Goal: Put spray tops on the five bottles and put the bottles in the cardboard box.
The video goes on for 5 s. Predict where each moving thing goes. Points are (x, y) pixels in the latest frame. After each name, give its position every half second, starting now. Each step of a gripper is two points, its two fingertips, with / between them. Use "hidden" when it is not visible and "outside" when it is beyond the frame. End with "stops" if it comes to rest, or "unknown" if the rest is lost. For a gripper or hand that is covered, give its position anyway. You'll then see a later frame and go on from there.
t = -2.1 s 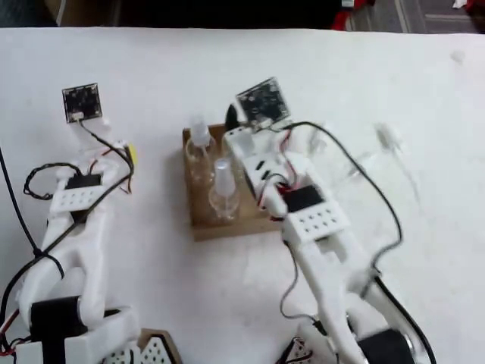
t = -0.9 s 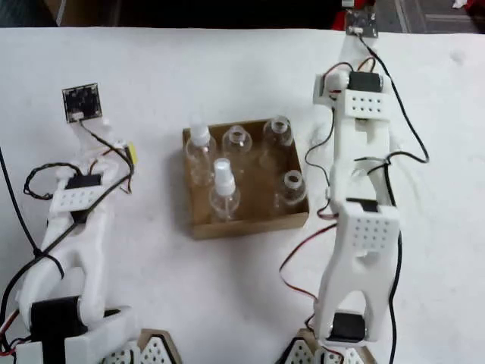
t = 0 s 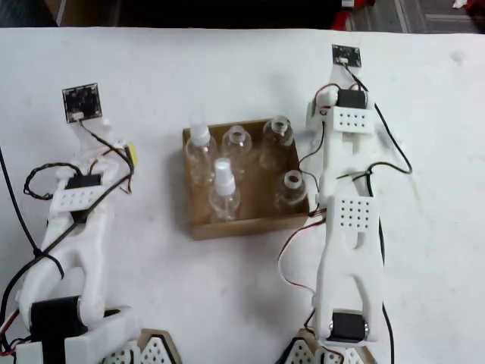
white spray top: (317, 144) (318, 143) (331, 113) (346, 97) (365, 86) (363, 78) (299, 54) (252, 32) (247, 42) (247, 67) (246, 91)
left gripper: (114, 161)/(127, 158) (114, 161)/(127, 158) (105, 162)/(118, 158) stops
right gripper: (313, 136)/(338, 136) (317, 136)/(330, 136) (329, 99)/(342, 99) (348, 66)/(364, 66) (374, 30)/(396, 29) (363, 35)/(387, 34) (289, 29)/(313, 27) (239, 11)/(262, 7) (236, 24)/(257, 20) (238, 53)/(255, 48) (234, 69)/(253, 63)

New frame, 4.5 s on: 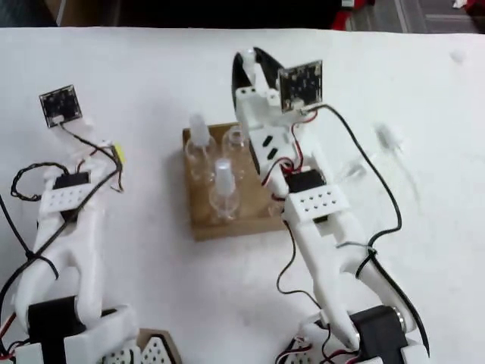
white spray top: (247, 67) (246, 91) (244, 115) (243, 134) hidden (240, 138) stops
right gripper: (238, 53)/(255, 48) (234, 69)/(253, 63) (231, 85)/(251, 78) (229, 94)/(250, 86) (280, 77)/(304, 73) (402, 66)/(431, 71) (422, 70)/(452, 80) (399, 111)/(427, 118) (385, 133)/(408, 137) (381, 140)/(397, 138) (385, 128)/(399, 125)

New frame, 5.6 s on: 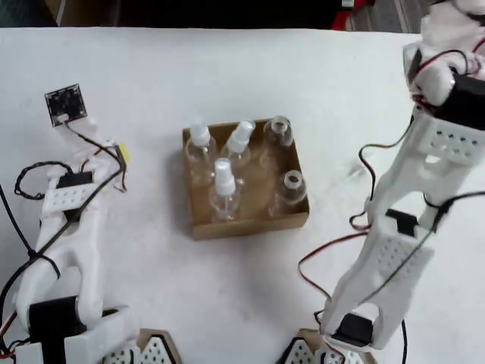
white spray top: hidden hidden (352, 72) (330, 60) (308, 49) (299, 43) (297, 55) (294, 77) (292, 92) (290, 107) (286, 127)
right gripper: (416, 67)/(433, 64) (375, 69)/(397, 67) (338, 68)/(364, 67) (317, 54)/(342, 53) (295, 40)/(320, 39) (286, 34)/(311, 32) (285, 46)/(309, 45) (283, 68)/(305, 67) (281, 85)/(303, 84) (280, 90)/(305, 88) (295, 100)/(321, 98)

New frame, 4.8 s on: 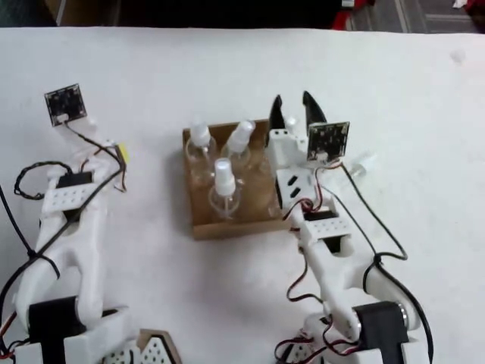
white spray top: (358, 168) (358, 168) (358, 168) (358, 168) (358, 168) (358, 168) (368, 141) (385, 99) (369, 105) (351, 67) (321, 87)
right gripper: (278, 95)/(305, 91) (320, 107)/(345, 109) (362, 119)/(385, 126) (382, 131)/(403, 142) (367, 142)/(387, 157) (360, 151)/(375, 164) (369, 128)/(380, 138) (388, 75)/(402, 84) (374, 58)/(393, 63) (343, 41)/(365, 45) (311, 71)/(333, 67)

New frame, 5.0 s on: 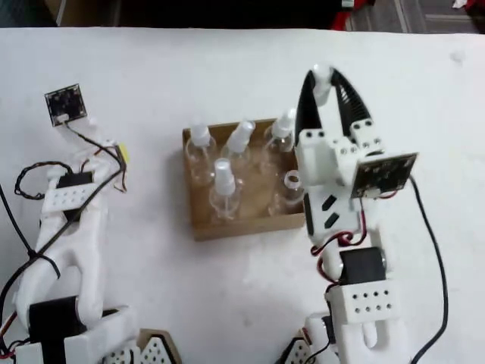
white spray top: (321, 87) (319, 96) (318, 104) (312, 120) (311, 130) (312, 135) (314, 140) (308, 155) (303, 164) (296, 174) (295, 175)
left gripper: (109, 161)/(122, 157) (109, 161)/(122, 157) (109, 161)/(122, 157) (110, 161)/(123, 157) (111, 161)/(124, 157) (111, 161)/(124, 157) (111, 161)/(124, 157) (111, 161)/(124, 157) (111, 161)/(124, 157) (106, 161)/(118, 158) (81, 162)/(92, 161)
right gripper: (311, 71)/(333, 67) (309, 81)/(330, 78) (309, 89)/(329, 86) (304, 107)/(324, 103) (303, 117)/(323, 113) (305, 122)/(323, 119) (307, 127)/(324, 124) (301, 143)/(318, 141) (294, 150)/(315, 146) (293, 162)/(327, 154) (326, 188)/(352, 182)

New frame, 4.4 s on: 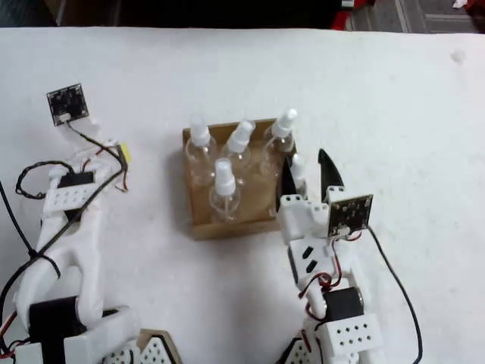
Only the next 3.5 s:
left gripper: (111, 161)/(124, 157) (86, 162)/(97, 161) (61, 163)/(70, 164) (55, 172)/(63, 174) (112, 214)/(119, 214) (121, 256)/(129, 256) stops
right gripper: (286, 157)/(321, 149) (319, 183)/(347, 176) (352, 208)/(373, 204) (367, 220)/(381, 218) (317, 197)/(324, 197) (305, 245)/(313, 245) (305, 248)/(313, 248) (305, 250)/(312, 250)

